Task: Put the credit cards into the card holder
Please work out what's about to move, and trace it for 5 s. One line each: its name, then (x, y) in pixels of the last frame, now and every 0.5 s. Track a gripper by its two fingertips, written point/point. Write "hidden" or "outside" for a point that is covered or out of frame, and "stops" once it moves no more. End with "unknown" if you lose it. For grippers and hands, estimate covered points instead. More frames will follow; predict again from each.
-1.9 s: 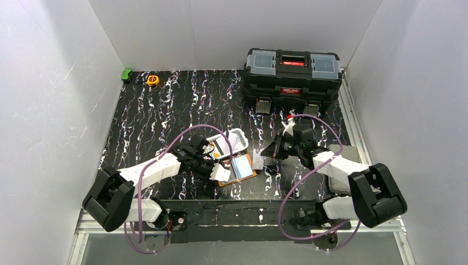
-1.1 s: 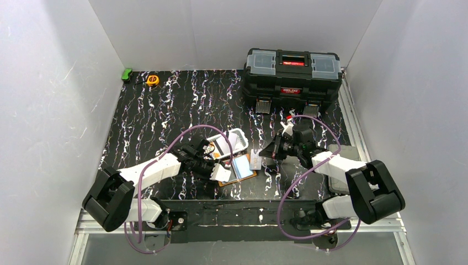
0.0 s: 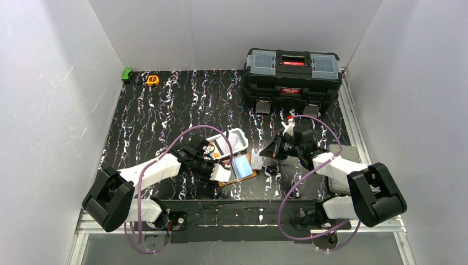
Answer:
silver credit card: (256, 160) (252, 160) (245, 164) (239, 169) (238, 170) (239, 165) (241, 164) (243, 167) (244, 169) stops
right gripper: (259, 153)/(260, 155) (255, 153)/(257, 155) (246, 157)/(248, 159) (240, 160)/(242, 163) (238, 162)/(240, 164) (240, 157)/(242, 159) (242, 157)/(244, 159) (243, 161)/(245, 163) (241, 163)/(243, 165) (239, 163)/(241, 165) (236, 162)/(238, 164)

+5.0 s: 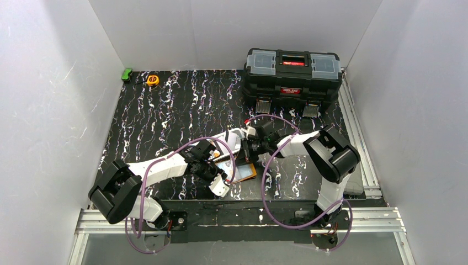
orange card holder: (236, 171) (237, 172) (237, 173) (237, 172) (235, 172) (233, 171) (233, 172) (233, 171) (230, 167) (224, 172) (226, 173)
silver credit card: (245, 171) (246, 171) (245, 173) (244, 173) (242, 170) (240, 168) (240, 167) (239, 165) (237, 160) hidden hidden
left gripper: (224, 179)/(227, 175) (224, 178)/(227, 174) (223, 177)/(225, 172) (222, 176)/(223, 171) (221, 177)/(222, 172) (220, 179)/(221, 175) (218, 180)/(220, 176) (216, 180)/(219, 176) (216, 180)/(218, 176) (213, 181)/(215, 177) (206, 174)/(206, 168)
right gripper: (236, 162)/(238, 164) (235, 165)/(238, 167) (232, 169)/(237, 170) (231, 169)/(236, 171) (227, 167)/(232, 169) (227, 164)/(233, 166) (242, 162)/(251, 165) (244, 170)/(253, 178) (244, 162)/(247, 165) (232, 161)/(237, 164) (229, 167)/(232, 172)

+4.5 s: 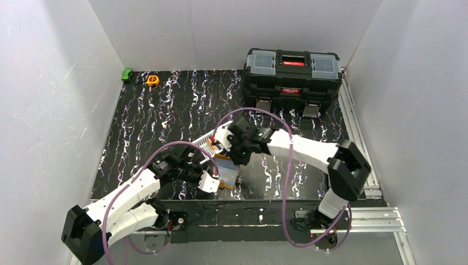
orange card holder: (224, 172) (226, 173) (227, 175) (229, 186) (229, 186) (229, 182) (228, 180) (228, 177) (228, 174) (229, 165) (229, 166)
left gripper: (214, 182)/(216, 177) (207, 174)/(207, 168) (200, 166)/(197, 159) (208, 164)/(206, 158) (215, 174)/(216, 169) (214, 177)/(215, 172) (213, 176)/(214, 171) (214, 171)/(216, 166) (216, 165)/(217, 159) (216, 159)/(218, 155) (215, 160)/(216, 156)
right gripper: (233, 161)/(237, 164) (229, 167)/(232, 171) (226, 173)/(228, 179) (226, 184)/(227, 190) (227, 184)/(229, 190) (229, 181)/(231, 187) (229, 179)/(230, 185) (228, 177)/(230, 183) (229, 174)/(234, 179) (258, 154)/(271, 153) (239, 171)/(250, 170)

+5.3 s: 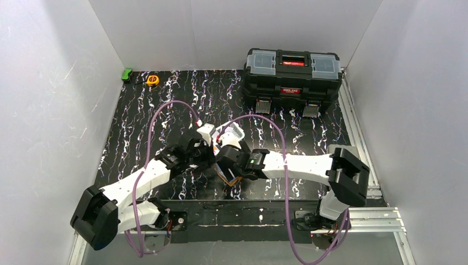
right gripper: (227, 178)/(235, 180) (215, 170)/(228, 181) (208, 173)/(227, 184) (213, 172)/(234, 185) (230, 173)/(242, 185) (240, 172)/(248, 188) (239, 173)/(244, 184) (238, 175)/(242, 182) (238, 176)/(245, 182) (240, 171)/(247, 178) (240, 171)/(246, 177)

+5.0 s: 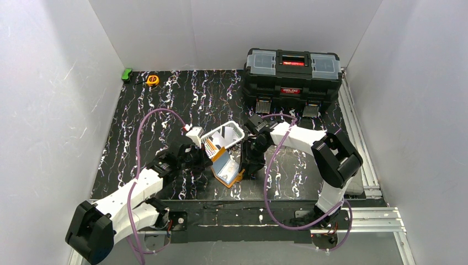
left gripper: (212, 164)/(212, 160) (213, 164)/(213, 160) (213, 164)/(213, 160) (213, 164)/(213, 160) (213, 163)/(213, 160) (214, 163)/(214, 160) (217, 166)/(217, 161) (223, 172)/(224, 163) (230, 177)/(231, 165) (233, 178)/(235, 166) (234, 177)/(235, 166)
right gripper: (241, 171)/(246, 177) (236, 173)/(244, 176) (240, 175)/(244, 178) (242, 178)/(245, 181) (243, 183)/(246, 186) (245, 184)/(248, 188) (247, 184)/(250, 187) (249, 183)/(253, 186) (251, 181)/(256, 184) (251, 177)/(255, 180) (248, 170)/(253, 173)

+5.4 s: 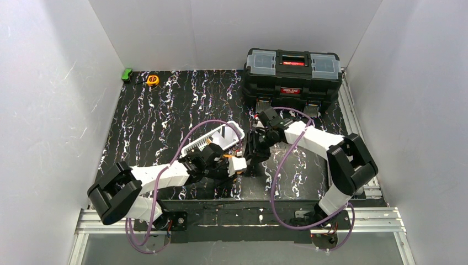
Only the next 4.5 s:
orange card holder: (233, 165) (233, 166) (233, 166) (233, 167) (233, 170) (234, 171) (238, 171) stops
left gripper: (235, 176)/(236, 165) (235, 176)/(235, 166) (235, 176)/(235, 166) (235, 177)/(236, 163) (235, 181)/(236, 154) (228, 180)/(232, 151) (236, 175)/(241, 163) (237, 178)/(241, 170) stops
right gripper: (246, 165)/(252, 168) (246, 170)/(252, 172) (246, 169)/(251, 171) (248, 171)/(252, 172) (251, 172)/(255, 174) (253, 172)/(257, 174) (254, 170)/(258, 172) (252, 170)/(255, 171) (251, 167)/(254, 169) (248, 166)/(252, 167)

